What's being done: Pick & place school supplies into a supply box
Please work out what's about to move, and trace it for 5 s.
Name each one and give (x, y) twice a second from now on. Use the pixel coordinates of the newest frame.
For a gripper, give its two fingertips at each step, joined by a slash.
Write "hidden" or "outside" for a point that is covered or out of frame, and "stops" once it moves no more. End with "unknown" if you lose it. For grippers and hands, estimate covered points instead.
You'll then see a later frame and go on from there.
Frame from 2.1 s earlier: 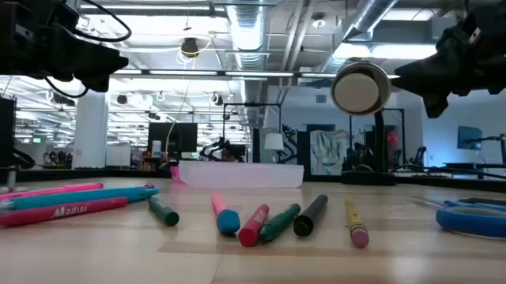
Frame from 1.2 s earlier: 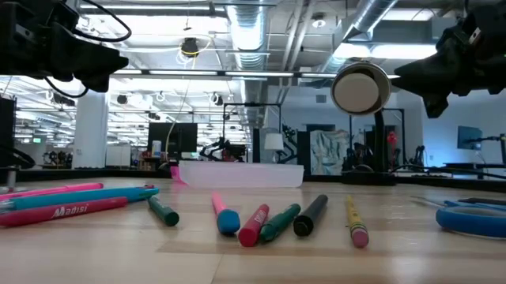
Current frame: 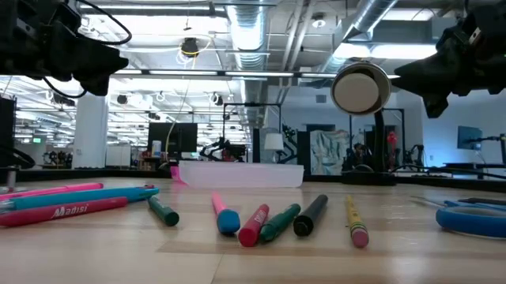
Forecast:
robot's left gripper: (125, 63)/(118, 56) (129, 67)/(125, 54) (134, 71)/(132, 59) (132, 41)/(127, 27) (122, 5)/outside (122, 4)/outside outside outside outside outside (82, 21)/(75, 2)
robot's right gripper: (395, 75)/(391, 83) (395, 75)/(391, 83) (393, 60)/(390, 70) (397, 26)/(393, 38) (406, 11)/(400, 23) outside outside outside outside outside outside

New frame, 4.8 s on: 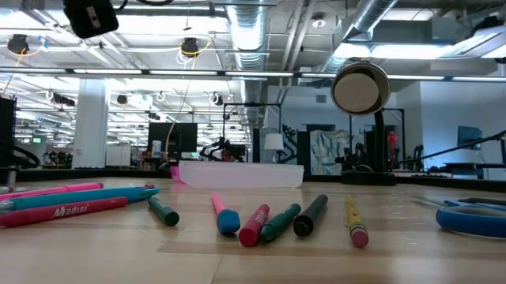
robot's left gripper: outside (34, 65)/(31, 54) outside outside outside outside outside outside outside outside outside

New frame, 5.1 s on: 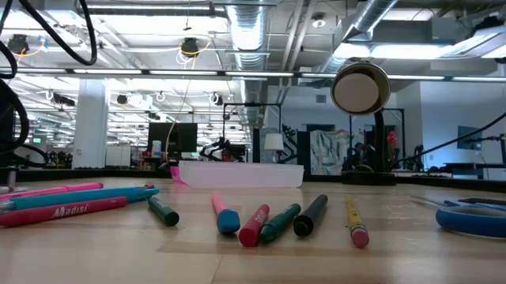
gray pen: hidden hidden hidden (17, 164) (100, 143) (182, 122) (221, 125) (232, 146) hidden hidden hidden
robot's left gripper: outside outside outside outside (159, 134)/(159, 133) (220, 107)/(221, 107) (226, 123)/(226, 122) (239, 143)/(239, 143) (239, 153)/(240, 154) (241, 141)/(243, 140) (243, 77)/(242, 70)
robot's right gripper: outside outside outside outside outside outside outside outside outside outside (361, 14)/(364, 31)

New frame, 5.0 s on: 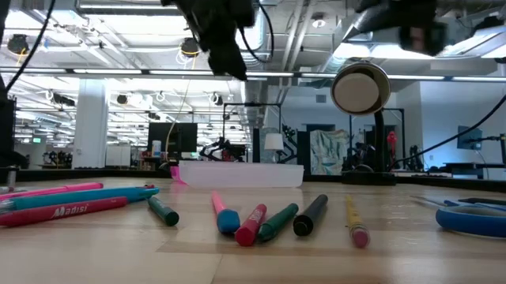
black pen with clip: (492, 202) (492, 202) (492, 202) (492, 202) (492, 202) (492, 202) (485, 201) (476, 200) stops
robot's left gripper: (243, 77)/(242, 70) (228, 50)/(225, 42) (211, 33)/(206, 23) (181, 41)/(178, 30) (175, 38)/(172, 27) stops
robot's right gripper: (361, 14)/(364, 31) (460, 61)/(474, 72) outside outside outside outside outside outside outside outside outside

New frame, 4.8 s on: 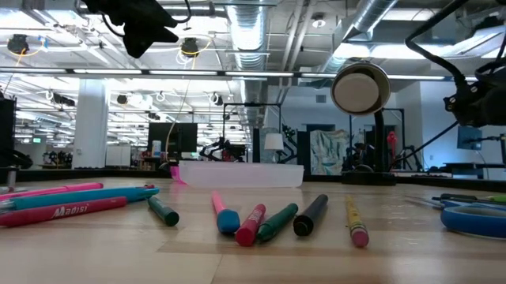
lime green pen: (503, 199) (503, 199) (503, 199) (503, 199) (500, 193) (467, 175) (394, 149) (321, 122) (284, 119) (271, 130) (258, 141)
robot's left gripper: (177, 37)/(175, 26) (177, 37)/(175, 26) (177, 38)/(175, 26) (177, 39)/(176, 27) (177, 39)/(176, 28) (177, 39)/(176, 28) (177, 39)/(176, 28) (172, 34)/(170, 20) (163, 27)/(161, 12) (152, 25)/(149, 11) (150, 27)/(148, 13)
robot's right gripper: outside outside outside outside outside outside (373, 108)/(374, 110) (305, 109)/(306, 111) (265, 125)/(266, 125) (255, 147)/(256, 147) (256, 146)/(257, 146)

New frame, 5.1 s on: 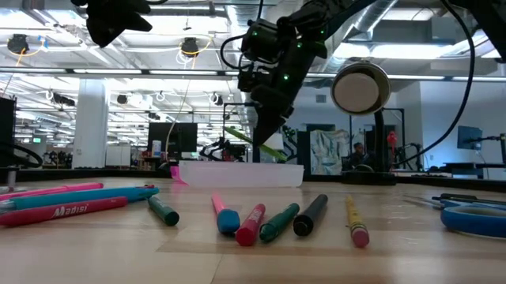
bright pink pen: (46, 192) (46, 192) (46, 192) (46, 192) (46, 192) (46, 192) (45, 192) (42, 192) (44, 191) (53, 191) (58, 190)
robot's left gripper: (150, 27)/(148, 13) (149, 28)/(147, 14) (108, 77)/(111, 64) (70, 117)/(82, 106) (47, 165)/(60, 157) (43, 177)/(56, 171) (53, 177)/(65, 172) (57, 176)/(68, 172) (47, 200)/(58, 198) (53, 202)/(59, 201) (102, 196)/(104, 197)
robot's right gripper: (254, 145)/(255, 145) (251, 142)/(254, 143) (266, 83)/(272, 89) (309, 42)/(313, 48) outside outside outside outside stops

